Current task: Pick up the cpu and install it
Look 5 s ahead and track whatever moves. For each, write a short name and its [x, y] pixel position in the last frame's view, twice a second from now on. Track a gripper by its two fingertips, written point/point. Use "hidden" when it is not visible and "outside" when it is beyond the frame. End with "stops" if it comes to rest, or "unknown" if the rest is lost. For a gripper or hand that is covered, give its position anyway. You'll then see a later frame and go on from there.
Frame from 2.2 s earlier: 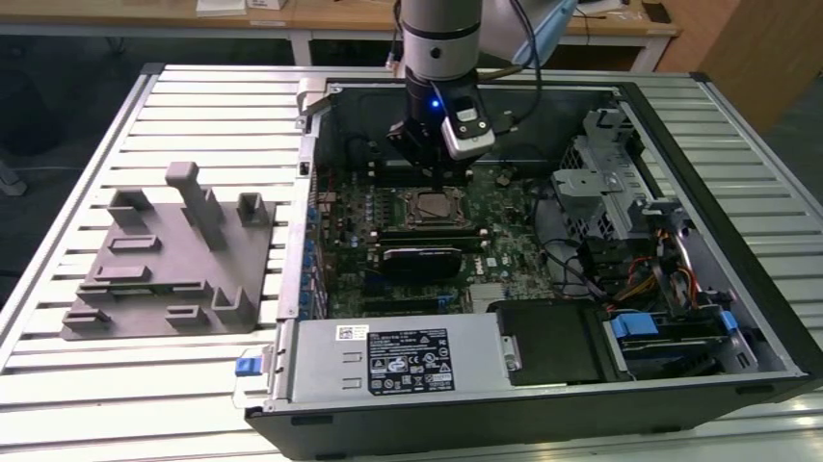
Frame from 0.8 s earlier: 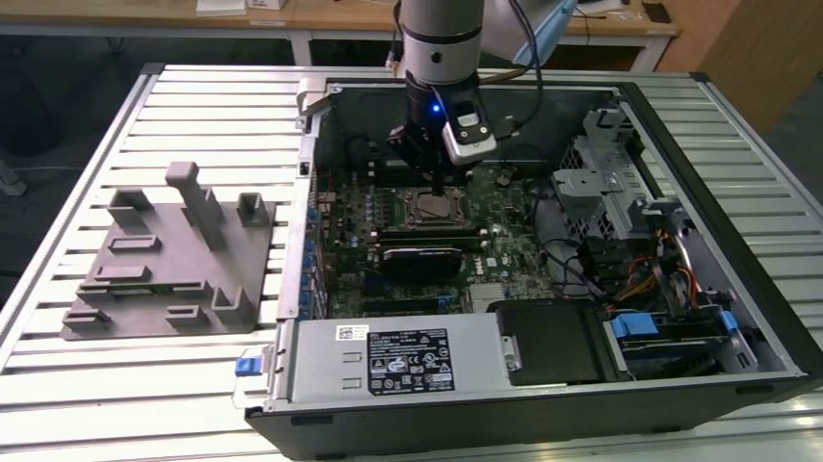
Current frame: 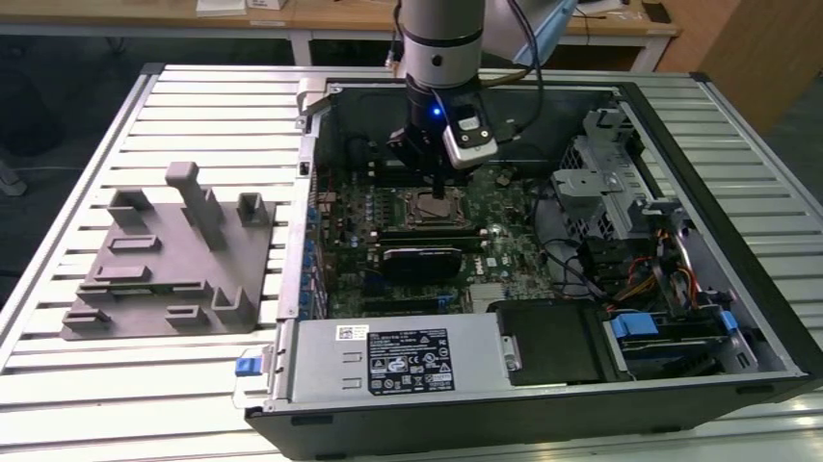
gripper: [439, 202]/[439, 202] [440, 204]/[439, 204] [440, 206]/[439, 206] [440, 207]/[440, 207] [441, 209]/[440, 209] [441, 211]/[440, 211] [441, 214]/[441, 214] [442, 217]/[441, 217] [441, 220]/[440, 220] stops

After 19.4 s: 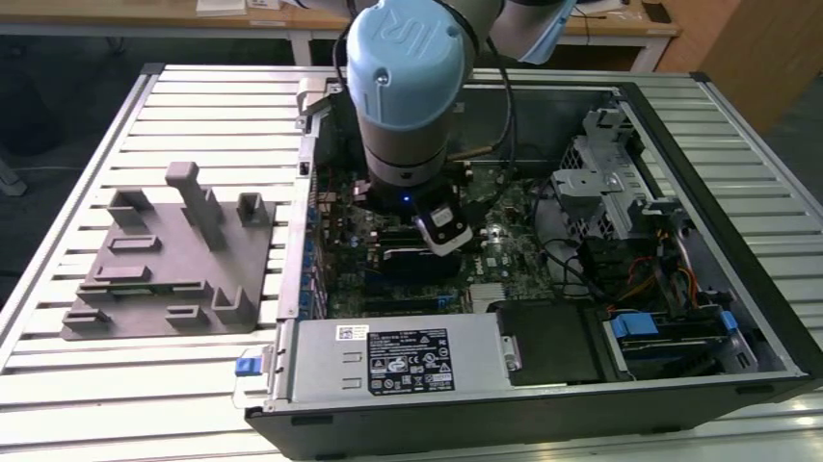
gripper: [408, 224]/[407, 224] [411, 226]/[410, 226] [417, 225]/[417, 225] [422, 225]/[422, 225] [424, 220]/[424, 220] [426, 215]/[425, 215] [429, 213]/[428, 213] [433, 213]/[432, 213] [433, 211]/[433, 211] stops

